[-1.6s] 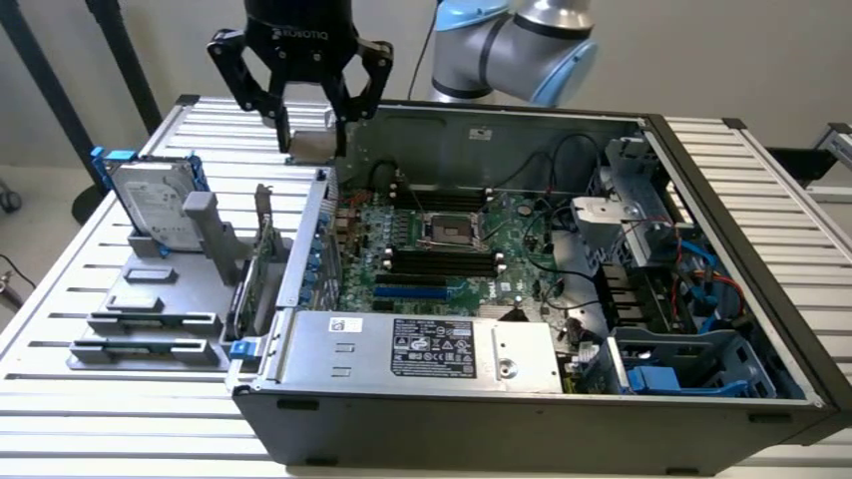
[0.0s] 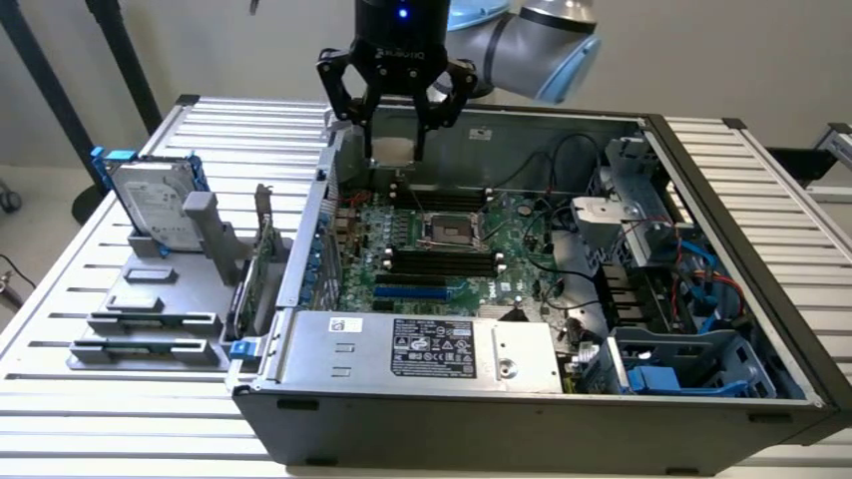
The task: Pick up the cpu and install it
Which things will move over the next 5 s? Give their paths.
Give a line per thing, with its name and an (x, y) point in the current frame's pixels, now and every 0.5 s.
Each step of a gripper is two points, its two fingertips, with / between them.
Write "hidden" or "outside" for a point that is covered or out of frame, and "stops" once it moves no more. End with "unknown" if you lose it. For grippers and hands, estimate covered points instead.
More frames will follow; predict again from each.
silver square CPU: (393, 152) (408, 153) (424, 155) (439, 156) (454, 158) (460, 161) (459, 165) (458, 169) (457, 174) stops
gripper: (414, 156)/(371, 154) (434, 157)/(393, 155) (454, 158)/(414, 156) (471, 159)/(432, 157) (478, 161)/(440, 159) (477, 164)/(440, 162) (476, 169)/(440, 167) (475, 175)/(439, 172) (474, 179)/(438, 177) stops

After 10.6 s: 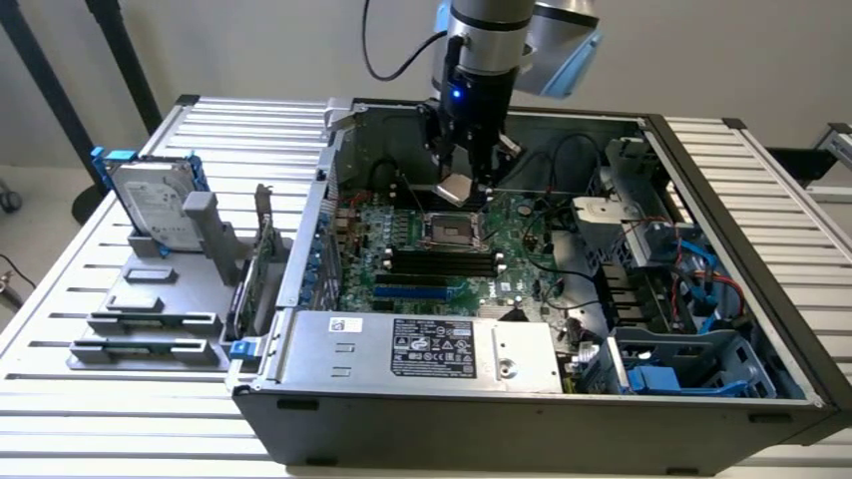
silver square CPU: (455, 189) (455, 191) (456, 192) (456, 194) (456, 195) (457, 197) (457, 200) (458, 201) stops
gripper: (472, 198)/(445, 182) (471, 200)/(446, 182) (470, 203)/(448, 183) (470, 205)/(449, 185) (469, 208)/(451, 186) (468, 210)/(452, 188) (466, 213)/(454, 190) (465, 215)/(456, 192) (464, 218)/(457, 194) stops

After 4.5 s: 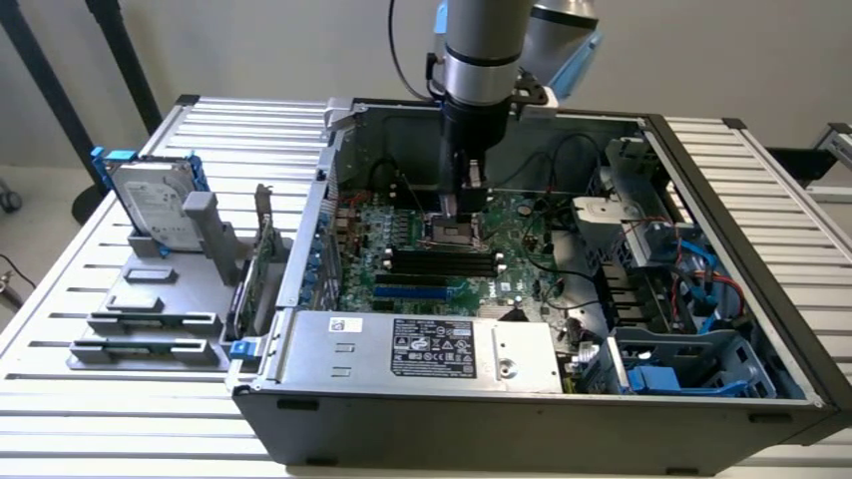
silver square CPU: (459, 204) (458, 207) (456, 210) (455, 214) (454, 216) (453, 219) (453, 221) stops
gripper: (463, 220)/(459, 196) (461, 222)/(460, 198) (455, 224)/(454, 200) (454, 227)/(454, 203) (453, 231)/(453, 207) (452, 234)/(451, 211) stops

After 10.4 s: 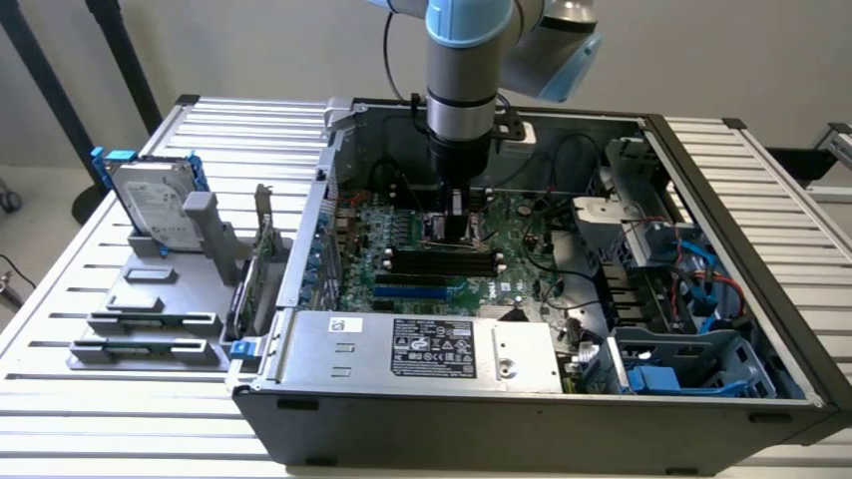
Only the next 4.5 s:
gripper: (452, 243)/(451, 220) (452, 243)/(451, 220) (452, 243)/(451, 218) (452, 244)/(451, 217) (453, 241)/(451, 214) (451, 237)/(449, 211) (445, 230)/(445, 215) (437, 224)/(437, 218) (428, 219)/(428, 219) (420, 218)/(420, 217)

